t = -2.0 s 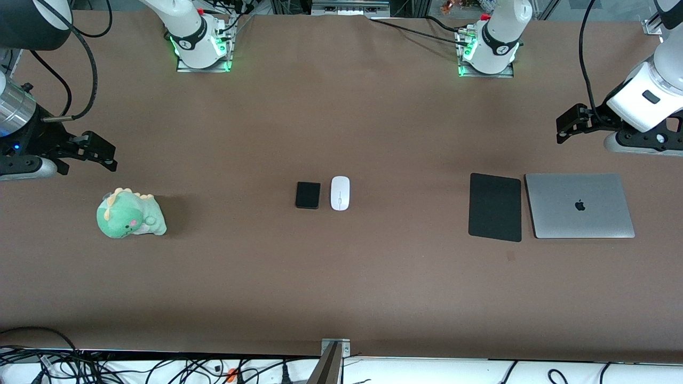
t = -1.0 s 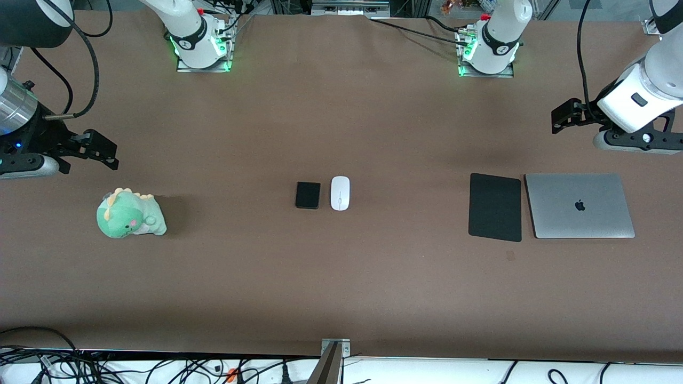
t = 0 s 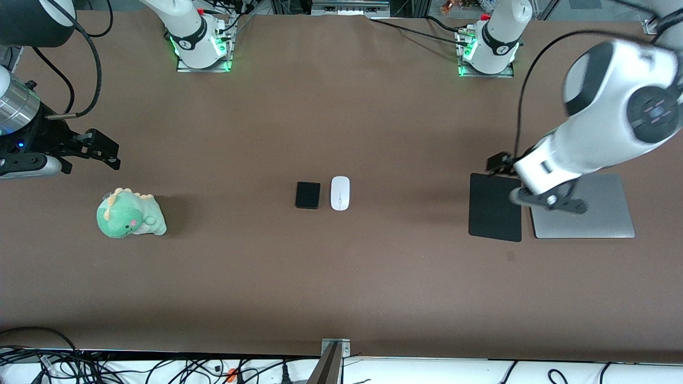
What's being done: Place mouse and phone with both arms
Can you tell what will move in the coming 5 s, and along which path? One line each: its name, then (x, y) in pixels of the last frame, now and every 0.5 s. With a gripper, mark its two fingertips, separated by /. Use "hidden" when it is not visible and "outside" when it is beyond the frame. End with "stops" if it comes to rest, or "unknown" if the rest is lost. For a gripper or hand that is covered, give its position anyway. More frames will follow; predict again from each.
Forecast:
white computer mouse: (340, 193) (340, 193) (340, 193) (340, 193) (340, 193) (341, 194) (341, 198) hidden (492, 213) (500, 213) (499, 212)
robot's left gripper: (490, 174)/(527, 183) (390, 200)/(423, 207) (344, 181)/(375, 187) (330, 193)/(358, 196) (328, 194)/(355, 198) (328, 192)/(353, 196) (336, 199)/(354, 202) (440, 219)/(460, 218) (479, 220)/(499, 220) (490, 216)/(508, 217) (488, 213)/(505, 214)
robot's right gripper: (73, 170)/(117, 166) (73, 170)/(117, 166) (73, 170)/(117, 166) (79, 171)/(124, 167) (105, 168)/(147, 163) (123, 172)/(163, 165) (120, 170)/(161, 164) (136, 171)/(174, 166) (204, 186)/(238, 187) (272, 202)/(301, 206) (289, 197)/(316, 202)

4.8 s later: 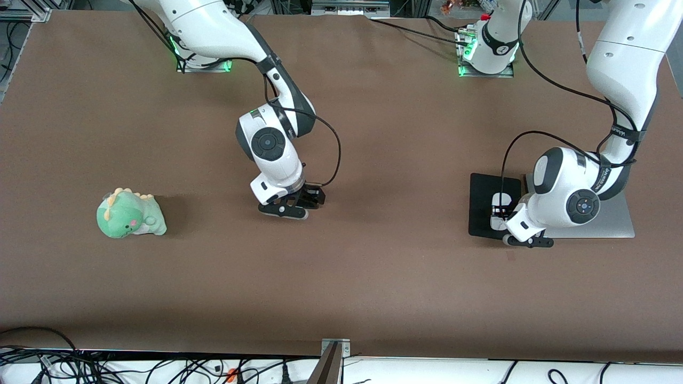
small black phone: (307, 195) (307, 195) (307, 195) (307, 195) (303, 197) (268, 212) (230, 212) (205, 210) stops
robot's left gripper: (489, 213)/(506, 214) (483, 214)/(500, 215) (480, 214)/(505, 215) (500, 213)/(530, 215) (518, 211)/(553, 213) (542, 198)/(582, 198) (572, 180)/(613, 178) (573, 171)/(613, 169) (570, 161)/(610, 159) (569, 158)/(609, 156) (582, 159)/(622, 156)
robot's right gripper: (287, 200)/(315, 204) (295, 192)/(321, 196) (297, 190)/(323, 193) (297, 191)/(321, 194) (293, 192)/(316, 194) (258, 210)/(281, 210) (207, 213)/(231, 212) (190, 206)/(213, 205) (186, 206)/(214, 204) (189, 206)/(216, 205) (158, 196)/(189, 195)

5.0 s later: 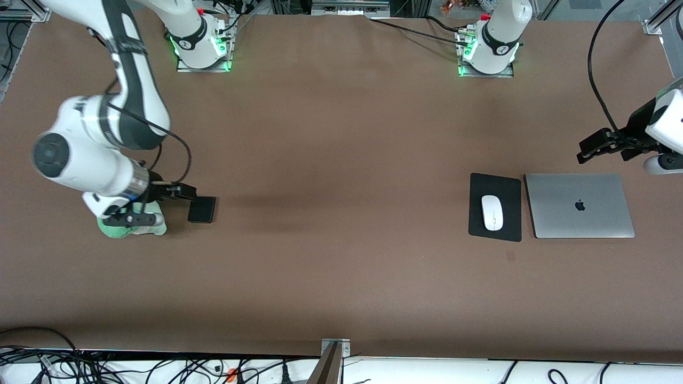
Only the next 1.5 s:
robot's right gripper: (162, 197)/(192, 197) (109, 171)/(143, 170) (74, 147)/(114, 145) (58, 150)/(101, 148)

